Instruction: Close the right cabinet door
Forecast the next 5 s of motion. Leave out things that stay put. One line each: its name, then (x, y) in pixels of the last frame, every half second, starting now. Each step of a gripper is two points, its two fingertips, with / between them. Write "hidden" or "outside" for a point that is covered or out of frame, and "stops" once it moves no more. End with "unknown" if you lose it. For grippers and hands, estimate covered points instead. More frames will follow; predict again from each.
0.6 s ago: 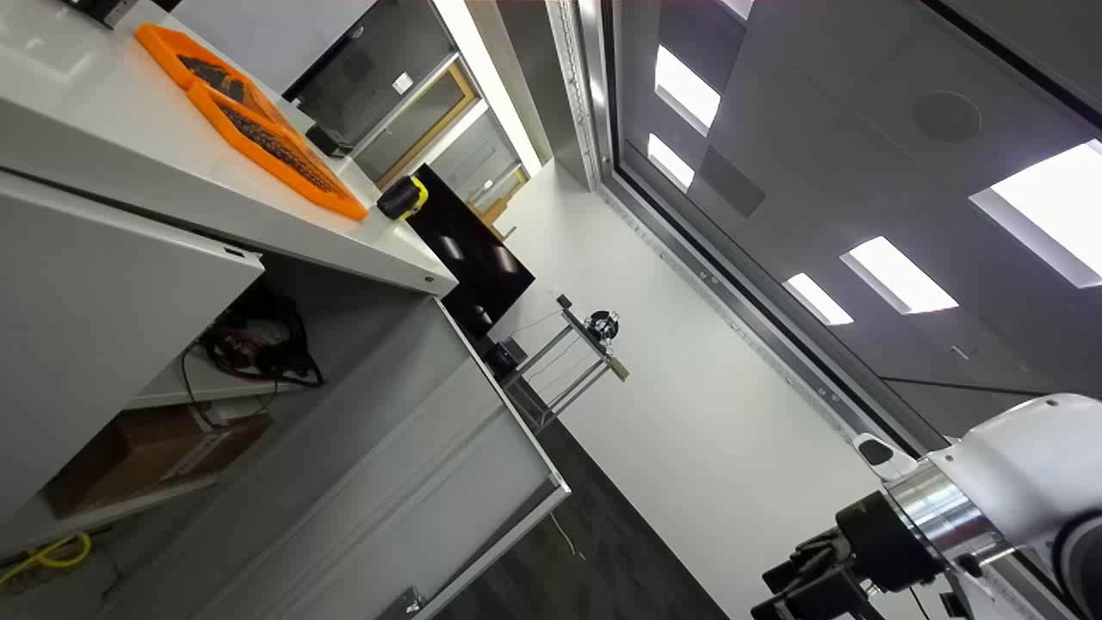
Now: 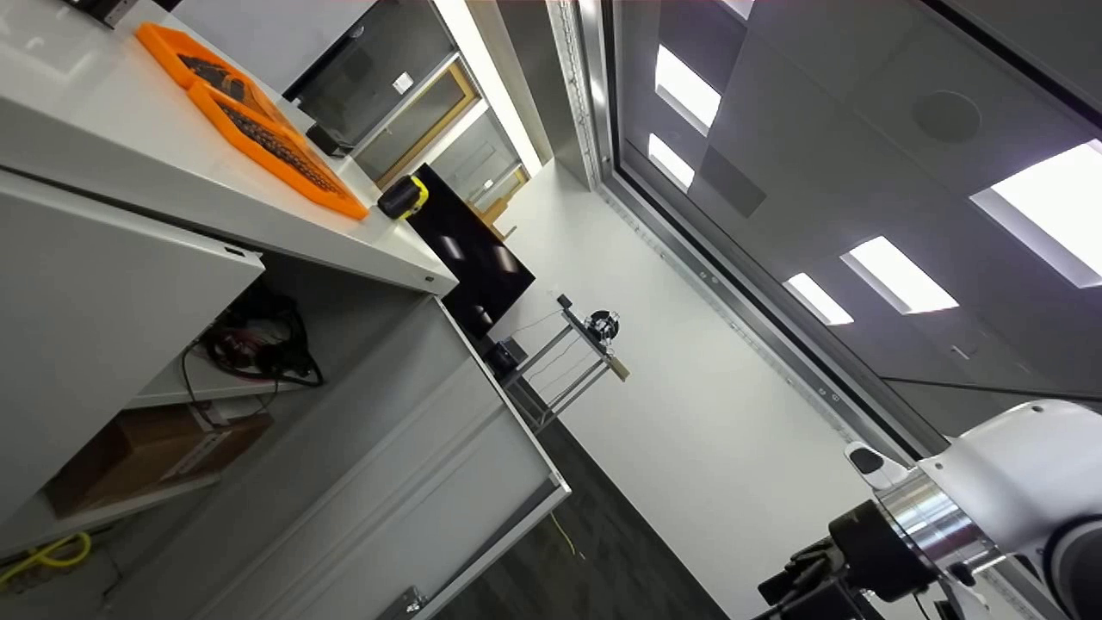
gripper: (761, 593)/outside (745, 568)/(733, 593) (668, 542)/(644, 532) (628, 526)/(602, 488) (611, 517)/(588, 465) (606, 516)/(583, 464) (599, 496)/(586, 454) (582, 483)/(579, 472) (551, 500)/(550, 495) (536, 503)/(534, 498) (526, 502)/(525, 497)

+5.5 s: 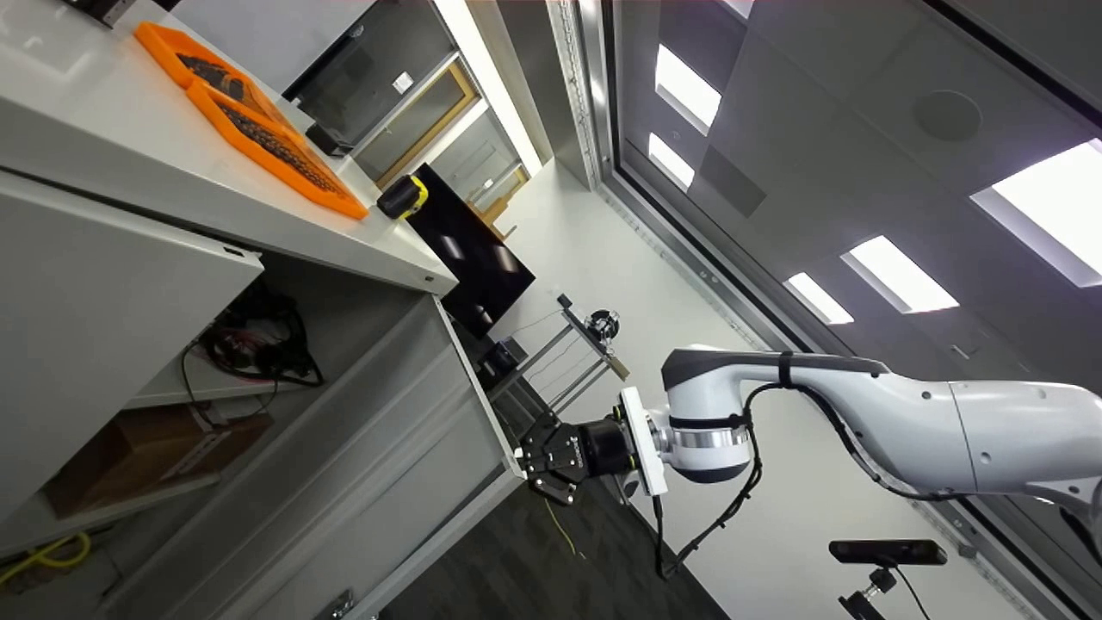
grey cabinet door with chrome handle: (320, 517) (287, 504) (254, 492) (228, 480) (214, 469) (204, 461) (197, 454) stops
gripper: (496, 473)/(495, 467) (447, 438)/(446, 432) (401, 431)/(401, 425) (396, 424)/(396, 418) (334, 398)/(335, 392) (299, 344)/(301, 339) (282, 307)/(284, 303) (250, 281)/(252, 277) (232, 271)/(234, 267) (238, 341)/(238, 336) (382, 419)/(380, 415)

